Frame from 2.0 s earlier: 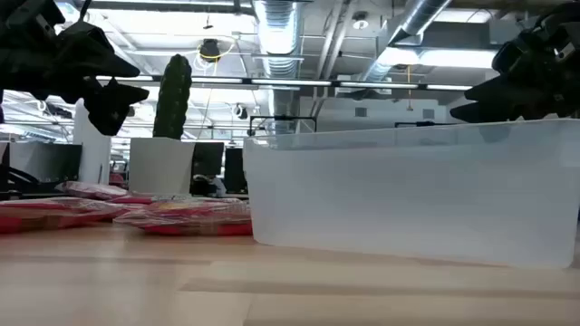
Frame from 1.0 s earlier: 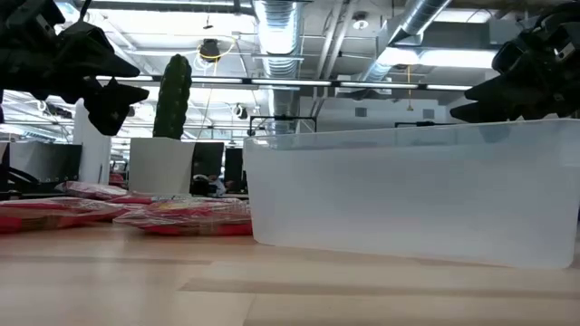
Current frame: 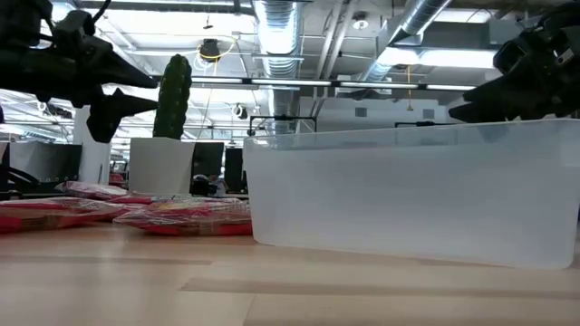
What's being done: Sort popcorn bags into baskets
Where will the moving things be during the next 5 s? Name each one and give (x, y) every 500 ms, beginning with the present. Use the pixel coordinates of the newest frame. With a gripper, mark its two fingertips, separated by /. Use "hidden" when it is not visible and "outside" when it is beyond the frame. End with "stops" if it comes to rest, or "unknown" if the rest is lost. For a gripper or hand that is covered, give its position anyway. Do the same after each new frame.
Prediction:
red popcorn bag: (98, 194) (98, 194) (98, 194) (99, 194) (102, 194) (106, 194) (117, 191) (142, 181) (179, 150) (227, 101) (283, 64)
robot's left gripper: (158, 104)/(156, 88) (159, 78)/(158, 56) (144, 128)/(161, 122) (99, 148)/(122, 151) (69, 183)/(98, 186) (81, 200)/(110, 198) (100, 199)/(101, 199) (134, 181)/(134, 181) (177, 147)/(177, 147) (208, 108)/(208, 108) (278, 59)/(278, 59)
robot's right gripper: (465, 104)/(452, 119) (456, 104)/(446, 119) (443, 82)/(441, 108) (443, 82)/(442, 109) (443, 92)/(444, 122) (443, 93)/(444, 122) (443, 93)/(444, 122) (443, 94)/(444, 121) (443, 95)/(444, 120) (444, 96)/(444, 120) (444, 101)/(445, 123)

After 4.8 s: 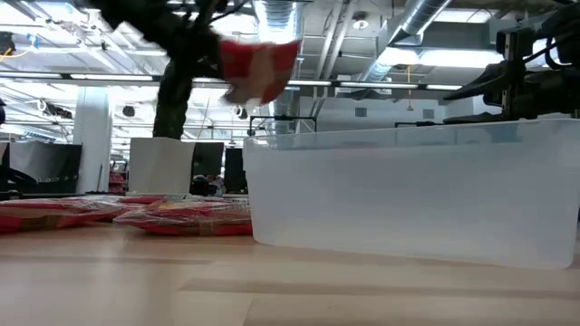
red popcorn bag: (257, 72) (321, 53) (366, 51) (390, 56) (421, 122) (413, 161) (405, 200) (399, 231) stops
robot's left gripper: (246, 76)/(246, 76) (317, 59)/(317, 59) (350, 65)/(349, 64) (382, 66)/(381, 67) (388, 130)/(387, 130) (388, 137)/(371, 140) (387, 101)/(368, 100) (256, 100)/(250, 90) (200, 175)/(193, 169) (201, 200)/(190, 197) (185, 218)/(182, 218)
robot's right gripper: (444, 100)/(445, 123) (445, 104)/(445, 125) (445, 106)/(445, 125) (445, 106)/(445, 125) (445, 108)/(445, 125) stops

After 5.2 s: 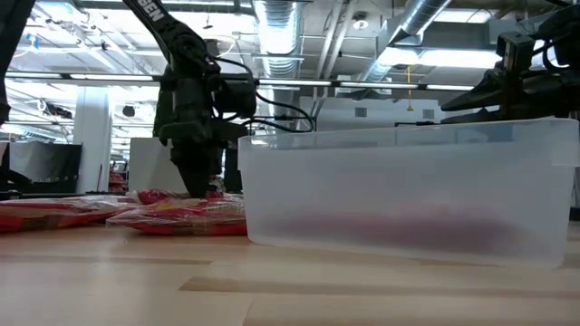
red popcorn bag: (186, 201) (210, 166) (276, 98) (339, 68) (381, 103) (394, 145) (390, 204) (390, 215) (390, 220) stops
robot's left gripper: (190, 211)/(190, 211) (209, 168)/(209, 168) (286, 86)/(286, 86) (334, 56)/(334, 56) (371, 101)/(371, 101) (384, 132)/(383, 133) (390, 141)/(384, 143) (373, 93)/(368, 93) (278, 138)/(286, 134) (258, 176)/(268, 175) (257, 193)/(268, 192)
robot's right gripper: (443, 112)/(444, 126) (443, 112)/(444, 126) (436, 108)/(439, 120) (437, 103)/(440, 114) (437, 108)/(440, 119) (438, 111)/(441, 122) (438, 113)/(442, 123) (438, 113)/(442, 123) (438, 116)/(442, 126) (441, 126)/(446, 136) (441, 126)/(446, 136)

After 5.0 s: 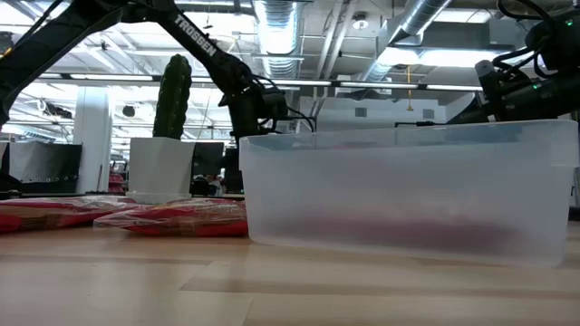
red popcorn bag: hidden hidden hidden hidden (316, 58) (322, 16) (345, 20) (389, 57) (399, 104) (405, 148) (407, 191)
robot's left gripper: (257, 193)/(268, 192) (257, 212)/(269, 208) (266, 206)/(266, 205) (283, 130)/(283, 130) (317, 52)/(317, 51) (335, 6)/(335, 6) (349, 22)/(349, 22) (388, 44)/(388, 44) (387, 92)/(387, 92) (385, 107)/(374, 108) (401, 41)/(398, 31)

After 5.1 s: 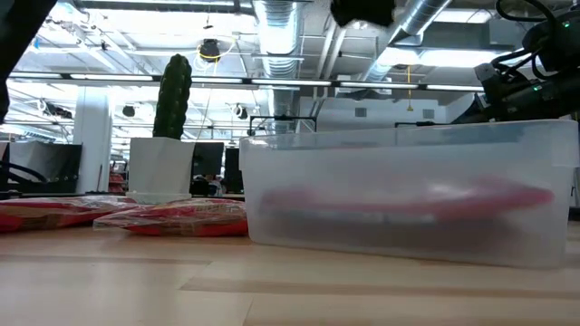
robot's left gripper: (397, 20)/(396, 6) outside (281, 100)/(286, 93) (282, 170)/(295, 165) (275, 217)/(290, 217) (265, 231)/(266, 231) (268, 184)/(268, 184) (252, 161)/(252, 161) (256, 157)/(256, 157) stops
robot's right gripper: (443, 134)/(448, 143) (443, 134)/(448, 143) (443, 134)/(448, 143) (443, 134)/(449, 143) (444, 134)/(449, 143) (444, 134)/(449, 143) (444, 134)/(449, 143) (443, 134)/(449, 143) (437, 122)/(439, 132) (410, 89)/(414, 103) (353, 99)/(353, 111)

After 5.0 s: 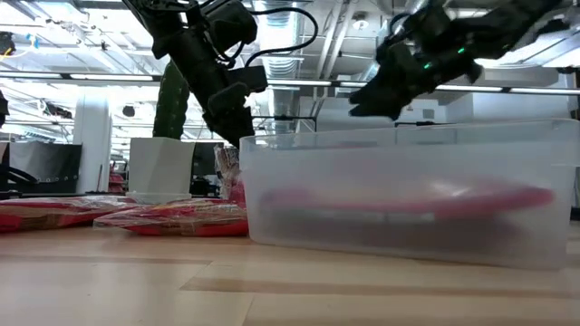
red popcorn bag: (261, 184) (261, 184) hidden hidden hidden hidden (271, 206) (282, 189) (313, 145) (349, 188) (349, 192)
robot's left gripper: (257, 156)/(257, 156) (256, 155)/(256, 155) (263, 151)/(263, 151) (261, 153)/(261, 153) (266, 158)/(263, 156) (258, 218)/(259, 224) (249, 230)/(249, 230) (282, 175)/(282, 175) (311, 117)/(311, 117) (348, 60)/(348, 60) (309, 102)/(309, 102)
robot's right gripper: (353, 99)/(353, 111) (320, 138)/(320, 151) (303, 156)/(305, 169) (307, 151)/(305, 163) (343, 85)/(339, 100) (360, 63)/(356, 82) (367, 46)/(364, 66) (401, 8)/(395, 32) outside/(427, 20) outside/(439, 20) (459, 5)/(451, 32)

